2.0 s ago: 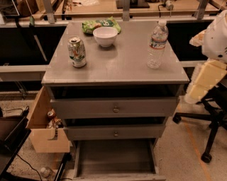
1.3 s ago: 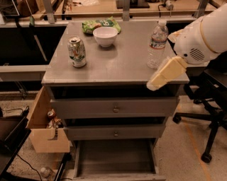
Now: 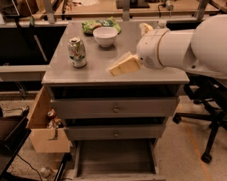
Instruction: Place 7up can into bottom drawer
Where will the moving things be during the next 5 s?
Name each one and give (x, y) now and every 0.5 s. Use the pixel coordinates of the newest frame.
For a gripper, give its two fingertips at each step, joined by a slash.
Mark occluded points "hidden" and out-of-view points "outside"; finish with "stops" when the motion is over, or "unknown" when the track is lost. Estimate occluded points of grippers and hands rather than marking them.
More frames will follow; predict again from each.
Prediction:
7up soda can: (77, 52) (77, 52) (77, 52) (77, 52) (77, 52) (76, 52) (73, 53) (71, 54) (68, 54) (65, 55) (71, 70)
robot gripper with yellow fingers: (110, 72)/(142, 25) (101, 70)/(134, 24) (85, 63)/(118, 25) (72, 60)/(104, 28) (65, 62)/(95, 36) (60, 60)/(86, 39) (60, 54)/(75, 41) (60, 52)/(71, 42) (58, 53)/(67, 42) (53, 54)/(64, 41) (59, 71)/(71, 55)

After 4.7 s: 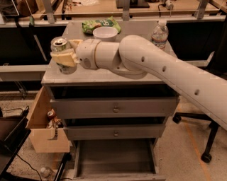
7up soda can: (63, 55) (75, 78) (94, 99) (110, 114) (113, 117) (113, 123) (109, 138) (108, 151) (107, 158) (106, 160) (99, 165)
robot gripper with yellow fingers: (52, 55)/(63, 41) (63, 78)/(75, 62) (83, 100)/(94, 83) (101, 115)/(111, 99) (105, 118)/(114, 103) (104, 124)/(113, 110) (102, 140)/(109, 126) (102, 154)/(108, 140) (101, 161)/(107, 147) (101, 163)/(106, 149) (95, 169)/(98, 155)

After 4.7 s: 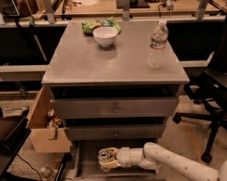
7up soda can: (105, 160) (97, 168) (94, 168) (94, 168) (95, 166) (97, 164) (98, 163) (95, 166) (94, 169) stops
robot gripper with yellow fingers: (100, 163)/(105, 150) (93, 172)/(95, 158) (91, 173)/(93, 159) (91, 172)/(93, 158) (92, 171)/(93, 157) (94, 170)/(95, 156) (94, 169)/(96, 155) (92, 172)/(93, 158) (91, 175)/(92, 162) stops

